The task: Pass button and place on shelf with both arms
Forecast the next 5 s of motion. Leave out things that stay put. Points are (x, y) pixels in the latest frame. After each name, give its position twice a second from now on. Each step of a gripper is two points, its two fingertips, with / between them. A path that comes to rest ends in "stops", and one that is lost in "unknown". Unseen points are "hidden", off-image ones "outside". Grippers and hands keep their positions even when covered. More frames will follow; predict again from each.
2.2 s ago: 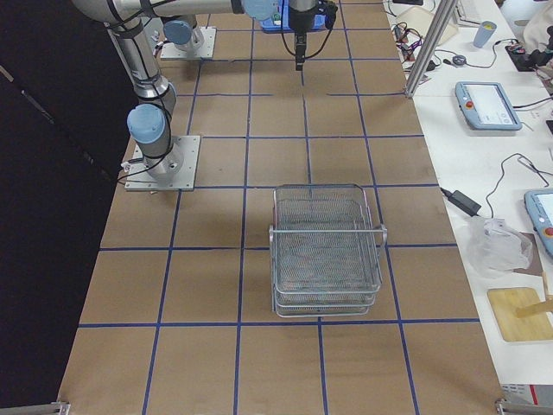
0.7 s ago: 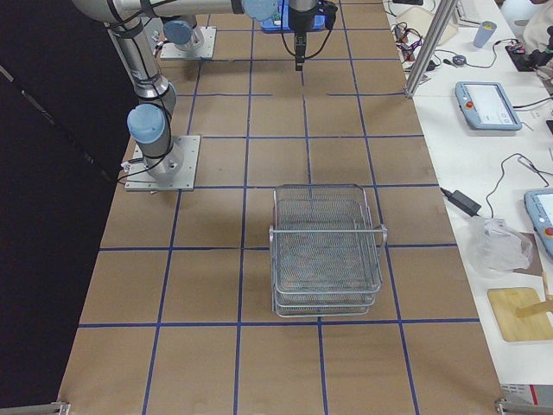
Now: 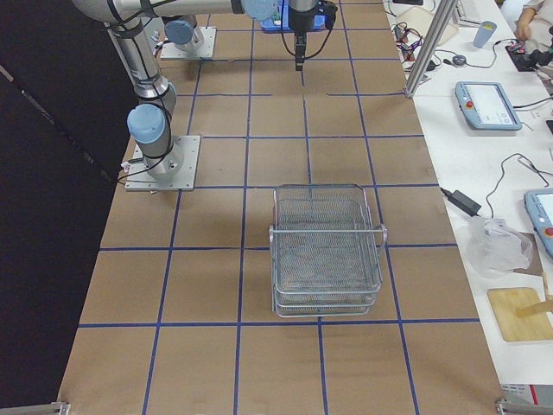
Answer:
robot's left gripper: outside outside outside outside outside (292, 6)/(309, 6) (293, 13)/(309, 14) (291, 17)/(307, 17) (291, 18)/(306, 18) (294, 18)/(301, 18) (298, 11)/(305, 12)

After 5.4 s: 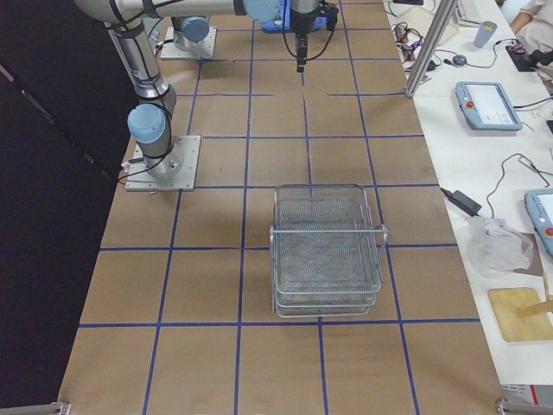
robot's left gripper: (306, 11)/(314, 11) (305, 21)/(315, 22) (299, 36)/(309, 36) (294, 46)/(304, 46) (292, 48)/(302, 48) (291, 47)/(301, 47) stops
robot's right gripper: (299, 54)/(300, 72) (298, 56)/(304, 74) (293, 60)/(309, 76) (285, 56)/(309, 66) (284, 53)/(310, 54) (290, 48)/(315, 46) (291, 51)/(316, 50) (286, 53)/(311, 53) (286, 54)/(307, 54) (290, 53)/(301, 53) (290, 53)/(301, 53)

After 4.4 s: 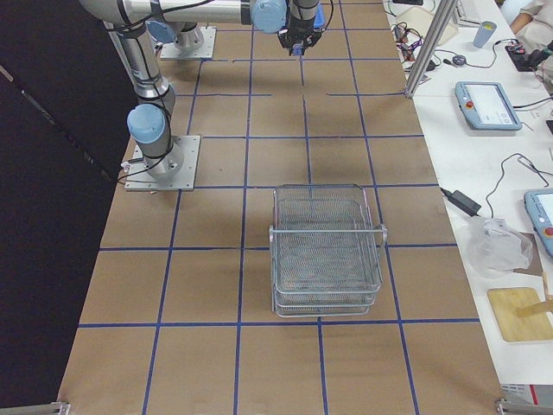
red-capped push button with blue base: (297, 48) (298, 49) (299, 50) (300, 51) (304, 99) (308, 149) (313, 199) (312, 206) stops
robot's left gripper: (288, 45)/(299, 45) (288, 45)/(299, 45) (286, 43)/(301, 43) (289, 37)/(313, 35) (303, 20)/(325, 18) outside/(310, 5) outside outside outside outside outside
robot's right gripper: (290, 53)/(302, 53) (290, 53)/(301, 53) (291, 53)/(302, 53) (295, 60)/(306, 60) (305, 103)/(318, 103) (309, 169)/(322, 169) (306, 208)/(319, 208) (303, 205)/(320, 207) (304, 177)/(334, 180) (302, 114)/(331, 119) (295, 66)/(319, 74)

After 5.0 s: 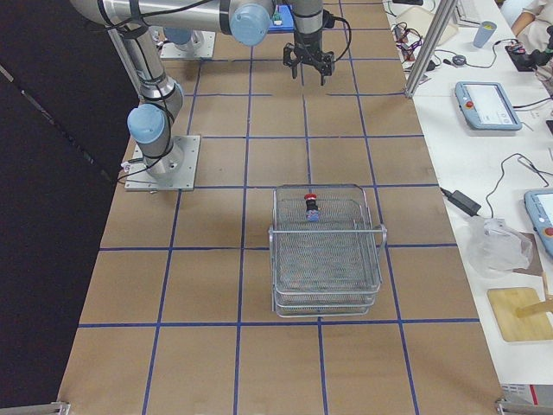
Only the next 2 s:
robot's right gripper: (295, 69)/(320, 76) (296, 54)/(314, 65) (300, 49)/(308, 65) (293, 61)/(296, 78) (294, 61)/(296, 78)

